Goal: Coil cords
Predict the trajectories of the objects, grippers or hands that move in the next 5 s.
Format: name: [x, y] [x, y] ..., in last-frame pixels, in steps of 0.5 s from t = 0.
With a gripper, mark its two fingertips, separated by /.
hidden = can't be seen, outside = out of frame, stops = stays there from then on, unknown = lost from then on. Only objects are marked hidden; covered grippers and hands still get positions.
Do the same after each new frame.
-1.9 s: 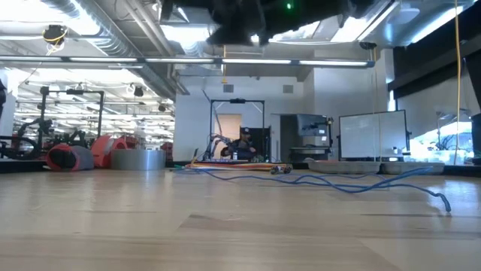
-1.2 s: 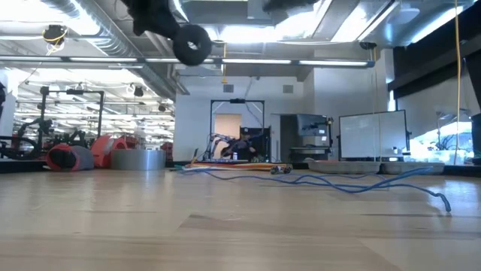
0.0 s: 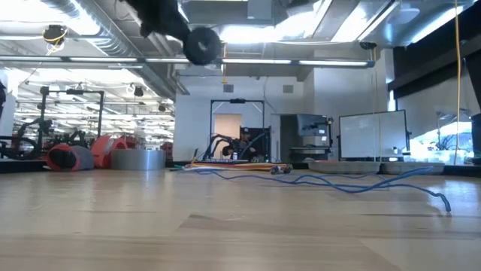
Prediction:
dark grey spool: [201, 46] [216, 19] [207, 20] [205, 21] [204, 22] [202, 27] [202, 34] [217, 36] [210, 22] [211, 58] [214, 43]
blue cord: [302, 170] [304, 169] [304, 169] [308, 168] [312, 166] [313, 166] [313, 167] [313, 163] [317, 163] stops
robot's left gripper: [193, 41]/[193, 41] [208, 23]/[208, 23] [200, 15]/[200, 15] [196, 22]/[196, 22] [196, 23]/[196, 23] [196, 23]/[196, 23] [191, 35]/[191, 35] [210, 34]/[210, 34] [199, 19]/[199, 19] [205, 68]/[205, 68] [216, 25]/[216, 25]
robot's right gripper: outside [273, 31]/[273, 31] [307, 69]/[309, 66] [286, 53]/[290, 52] [238, 44]/[242, 40] [233, 56]/[237, 51] [245, 36]/[245, 36] [232, 0]/[232, 1] [271, 43]/[271, 42] outside [271, 43]/[271, 43]

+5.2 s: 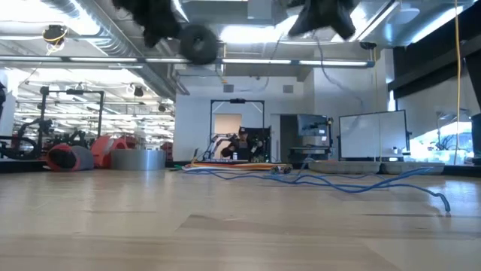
dark grey spool: [199, 45] [198, 99] [202, 62] [204, 31] [207, 26] [207, 27] [204, 32] [207, 30] [206, 36] [196, 64] [197, 62]
blue cord: [316, 161] [313, 162] [313, 165] [311, 168] [304, 170] [304, 170] [304, 171] [306, 171] stops
robot's left gripper: [195, 39]/[195, 39] [190, 92]/[190, 92] [205, 45]/[205, 45] [197, 31]/[197, 31] [198, 26]/[198, 26] [198, 26]/[198, 26] [197, 28]/[197, 28] [190, 45]/[190, 45] [199, 25]/[199, 25] [188, 67]/[188, 67] [195, 54]/[195, 53]
robot's right gripper: [290, 39]/[290, 38] outside [277, 14]/[277, 14] [320, 66]/[319, 64] [248, 54]/[255, 56] [212, 60]/[222, 65] [219, 72]/[220, 72] [222, 4]/[223, 4] [289, 67]/[289, 67] outside [269, 86]/[269, 86]

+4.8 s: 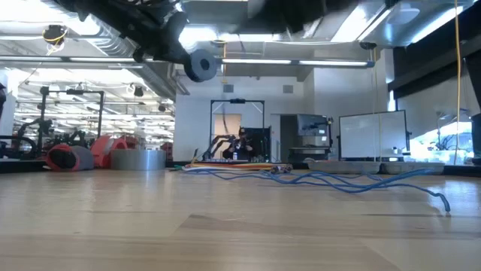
dark grey spool: [201, 66] [193, 60] [185, 99] [210, 54] [174, 90] [162, 130] [179, 95] [186, 80] [192, 74] stops
blue cord: [307, 169] [311, 168] [309, 166] [309, 170] [308, 169] [306, 166] [309, 166] [311, 166] [307, 169] [295, 175] [286, 176]
robot's left gripper: [191, 64]/[192, 64] [185, 58]/[185, 58] [177, 92]/[177, 92] [199, 56]/[199, 56] [168, 82]/[168, 82] [156, 122]/[156, 122] [170, 93]/[170, 93] [178, 75]/[178, 75] [185, 70]/[185, 70] stops
robot's right gripper: [226, 30]/[226, 30] [306, 51]/[306, 51] outside [268, 73]/[268, 73] [312, 39]/[313, 38] outside [317, 8]/[317, 8] [339, 74]/[337, 72] [333, 95]/[328, 94] [377, 53]/[365, 67] [254, 65]/[259, 65]

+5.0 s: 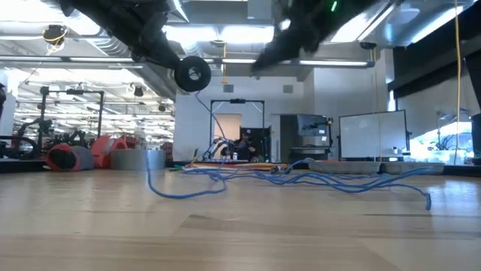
dark grey spool: [192, 74] [199, 66] [203, 57] [205, 48] [205, 47] [204, 47] [204, 47] [203, 50] [201, 55] [204, 50] [212, 17]
robot's left gripper: [185, 70]/[185, 70] [184, 71]/[184, 71] [196, 48]/[196, 48] [196, 45]/[196, 45] [196, 45]/[196, 45] [196, 45]/[196, 45] [196, 45]/[196, 45] [196, 46]/[196, 46] [193, 51]/[193, 51] [192, 55]/[192, 55] [204, 17]/[204, 17]
robot's right gripper: [254, 65]/[259, 65] [241, 121]/[248, 118] [216, 87]/[224, 90] [211, 75]/[220, 79] [210, 78]/[215, 81] [211, 77]/[213, 79] [212, 79]/[212, 79] [213, 80]/[213, 81] [224, 75]/[224, 75] [227, 39]/[228, 39] [264, 85]/[264, 85]

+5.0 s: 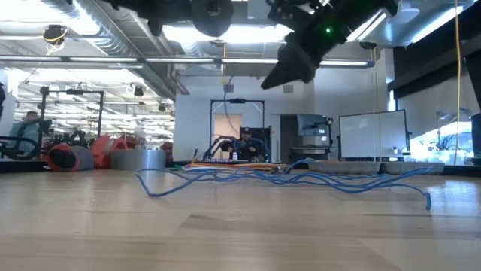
dark grey spool: [212, 17] [206, 14] [205, 14] [205, 14] [199, 30] [195, 52] [202, 31] [192, 47] [182, 63] [171, 88] [161, 112]
robot's left gripper: [204, 17]/[204, 17] [197, 11]/[197, 11] [197, 11]/[197, 11] [197, 12]/[197, 11] [188, 33]/[188, 33] [187, 51]/[187, 51] [196, 24]/[196, 24] [166, 74]/[166, 74] [175, 57]/[175, 57] [161, 84]/[161, 84] [153, 105]/[153, 105]
robot's right gripper: [264, 85]/[264, 85] [237, 49]/[239, 52] [221, 55]/[224, 61] [223, 60]/[225, 64] [245, 46]/[245, 46] outside [287, 91]/[287, 91] outside [283, 77]/[283, 77] [336, 92]/[336, 92] [340, 48]/[340, 48]

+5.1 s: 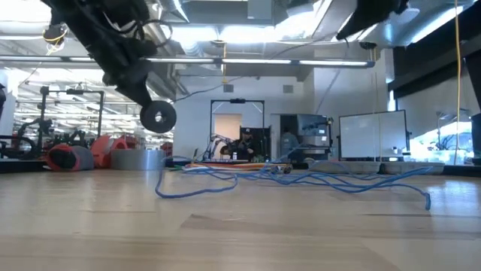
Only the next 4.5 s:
dark grey spool: [159, 117] [164, 110] [172, 107] [180, 114] [179, 130] [157, 151] [143, 163] stops
blue cord: [289, 169] [289, 168] [291, 172] [287, 176] [283, 179] stops
robot's left gripper: [152, 108]/[152, 109] [157, 104]/[157, 104] [162, 102]/[162, 102] [178, 99]/[178, 99] [167, 128]/[167, 128] [150, 141]/[150, 142] [146, 116]/[142, 125] [177, 68]/[176, 68] [160, 26]/[160, 25] [149, 16]/[149, 15]
robot's right gripper: [339, 40]/[339, 40] outside [369, 104]/[369, 104] [360, 103]/[356, 99] [343, 90]/[341, 84] [359, 102]/[355, 98] [366, 104]/[359, 102] [336, 44]/[330, 47] [357, 35]/[356, 36] [382, 31]/[380, 34]

